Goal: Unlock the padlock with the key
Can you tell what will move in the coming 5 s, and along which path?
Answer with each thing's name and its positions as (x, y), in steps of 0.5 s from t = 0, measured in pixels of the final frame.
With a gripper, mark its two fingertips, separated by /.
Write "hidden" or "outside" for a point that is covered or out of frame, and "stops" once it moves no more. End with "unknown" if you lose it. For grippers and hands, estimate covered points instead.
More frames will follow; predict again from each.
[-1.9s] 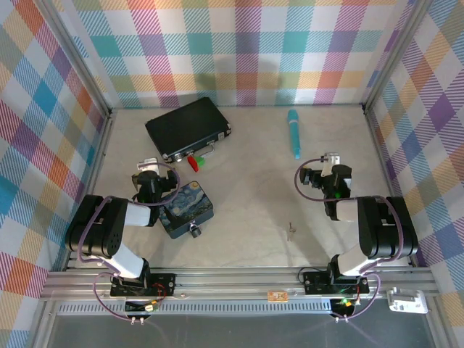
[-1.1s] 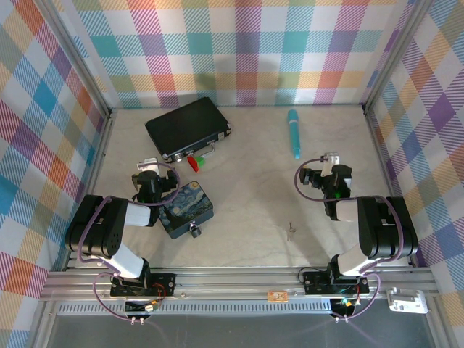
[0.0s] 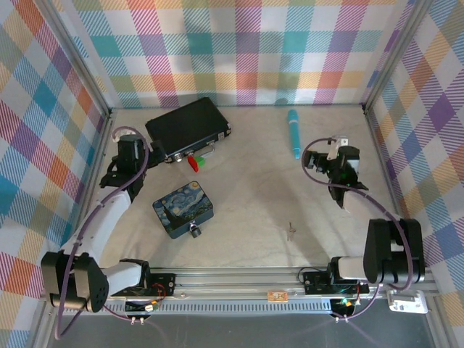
blue painted tin box: (183, 210) (183, 210) (185, 208) (211, 194) (235, 178) (249, 168) stops
small black padlock: (195, 231) (195, 231) (196, 230) (221, 216) (245, 199) (260, 189) (260, 189) (260, 189) (260, 189) hidden hidden
small keys on a ring: (291, 231) (291, 231) (291, 231) (291, 231) (291, 231) (291, 231) (291, 231) (289, 229) (275, 216) (254, 199) (247, 191)
robot's left gripper: (127, 157)/(153, 147) (142, 216)/(164, 201) (165, 223)/(183, 208) (189, 211)/(207, 198) (228, 190)/(241, 176) (219, 182)/(237, 167) (203, 186)/(223, 174) (201, 187)/(222, 175) (210, 186)/(228, 175) (233, 183)/(246, 178) (239, 180)/(248, 177)
robot's right gripper: (310, 152)/(335, 153) (305, 155)/(326, 164) (292, 174)/(312, 182) (293, 180)/(313, 189) (293, 188)/(311, 197) (286, 214)/(302, 218) (288, 232)/(299, 233) (292, 229)/(292, 229) (274, 210)/(274, 210) (255, 196)/(255, 196) (248, 189)/(248, 189)

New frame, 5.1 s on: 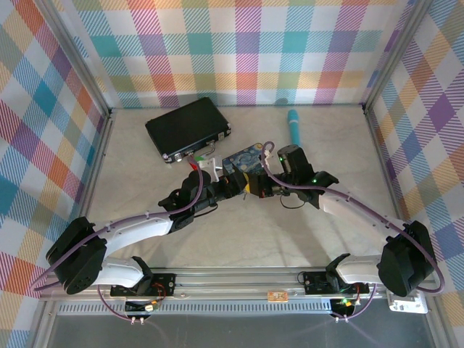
small keys on a ring: (246, 189) (244, 185) (243, 181) stops
robot's left gripper: (240, 179)/(247, 177) (243, 178)/(243, 178) (237, 174)/(237, 174) (242, 171)/(242, 171) (243, 168)/(243, 168) (241, 169)/(241, 169) (230, 166)/(241, 166) (238, 171)/(240, 171) stops
robot's right gripper: (248, 187)/(248, 187) (246, 184)/(248, 184) (249, 182)/(258, 180) (242, 178)/(244, 176) (241, 179)/(242, 177) (242, 177)/(242, 177) (243, 180)/(244, 180) (245, 183)/(245, 183) (247, 180)/(249, 178) (244, 178)/(246, 177) (243, 181)/(245, 180)

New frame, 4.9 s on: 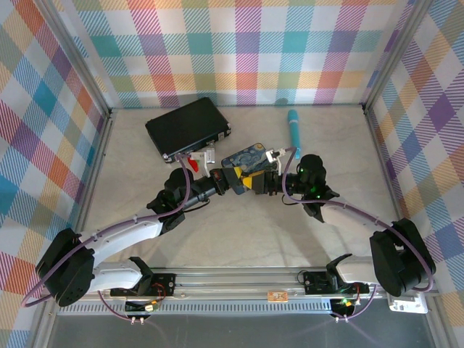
blue painted tin box: (249, 168) (249, 168) (249, 168) (249, 168) (249, 168) (250, 163) (252, 160) stops
small keys on a ring: (241, 181) (241, 179) (245, 182) (275, 184) (290, 185) (288, 183) (287, 182) (286, 183) (283, 186) (278, 192) (273, 193)
robot's left gripper: (240, 169)/(240, 169) (240, 168)/(240, 168) (233, 167)/(242, 167) (240, 187)/(253, 184) (247, 193)/(262, 189) (239, 186)/(255, 183) (252, 182)/(265, 180) (257, 180)/(262, 179) (260, 183)/(262, 182) (262, 180)/(263, 178) (265, 178)/(266, 176)
robot's right gripper: (244, 181)/(245, 179) (243, 180)/(243, 179) (245, 181)/(245, 181) (280, 182)/(280, 182) (292, 185)/(292, 186) (291, 184)/(291, 184) (290, 182)/(290, 182) (289, 183)/(289, 183) (288, 185)/(288, 185) (281, 196)/(281, 196) (275, 194)/(275, 194)

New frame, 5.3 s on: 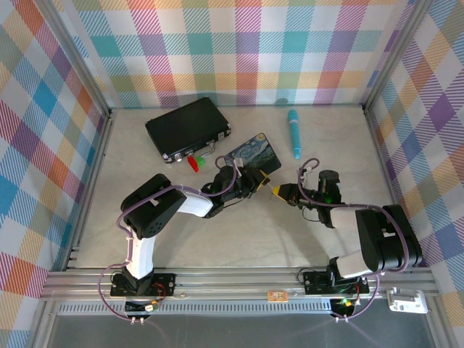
robot's right gripper: (274, 190)/(274, 190) (274, 187)/(274, 187) (275, 191)/(275, 191) (275, 190)/(275, 190) (274, 188)/(274, 188) (275, 188)/(275, 188) (273, 187)/(273, 187) (273, 185)/(273, 185) (272, 187)/(272, 187) (273, 185)/(273, 185) (275, 180)/(275, 180)

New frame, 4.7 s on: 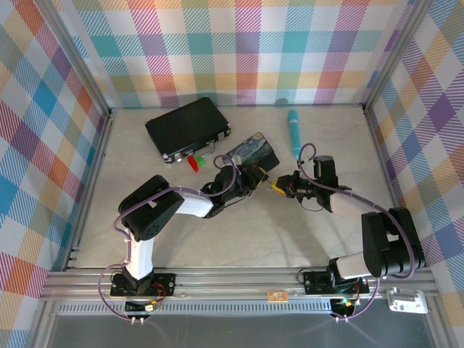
small keys on a ring: (270, 185) (273, 182) (279, 186) (284, 186) (283, 186) (272, 181) (265, 178) (264, 178) (264, 177) (260, 174) (257, 176)
robot's left gripper: (265, 175)/(266, 173) (267, 180)/(268, 178) (262, 184)/(264, 182) (260, 180)/(263, 178) (254, 187)/(262, 179) (255, 178)/(261, 172) (258, 177)/(263, 171) (260, 175)/(263, 173) (262, 174)/(262, 174) (250, 167)/(250, 167) (255, 169)/(255, 169)
robot's right gripper: (272, 185)/(272, 185) (275, 180)/(275, 180) (280, 184)/(280, 184) (286, 184)/(286, 184) (286, 184)/(286, 184) (272, 179)/(272, 179) (267, 176)/(267, 176) (267, 175)/(267, 175) (268, 175)/(268, 175) (276, 169)/(282, 175) (268, 178)/(271, 178)

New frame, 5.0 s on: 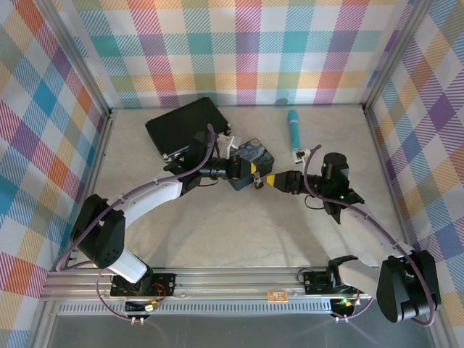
small keys on a ring: (257, 176) (257, 181) (257, 181) (256, 182) (254, 186) (257, 183) (268, 183) (287, 185) stops
robot's left gripper: (255, 168)/(255, 168) (256, 175)/(256, 175) (256, 174)/(256, 174) (257, 173)/(257, 173) (256, 172)/(256, 172) (245, 169)/(252, 169) (240, 188)/(252, 185) (247, 189)/(260, 186) (249, 186)/(263, 182) (252, 182)/(258, 180) (258, 179)/(260, 178)
robot's right gripper: (268, 178)/(271, 178) (259, 182)/(261, 180) (260, 183)/(261, 182) (258, 182)/(258, 182) (255, 181)/(255, 181) (255, 181)/(255, 181) (272, 187)/(272, 187) (292, 182)/(292, 183) stops

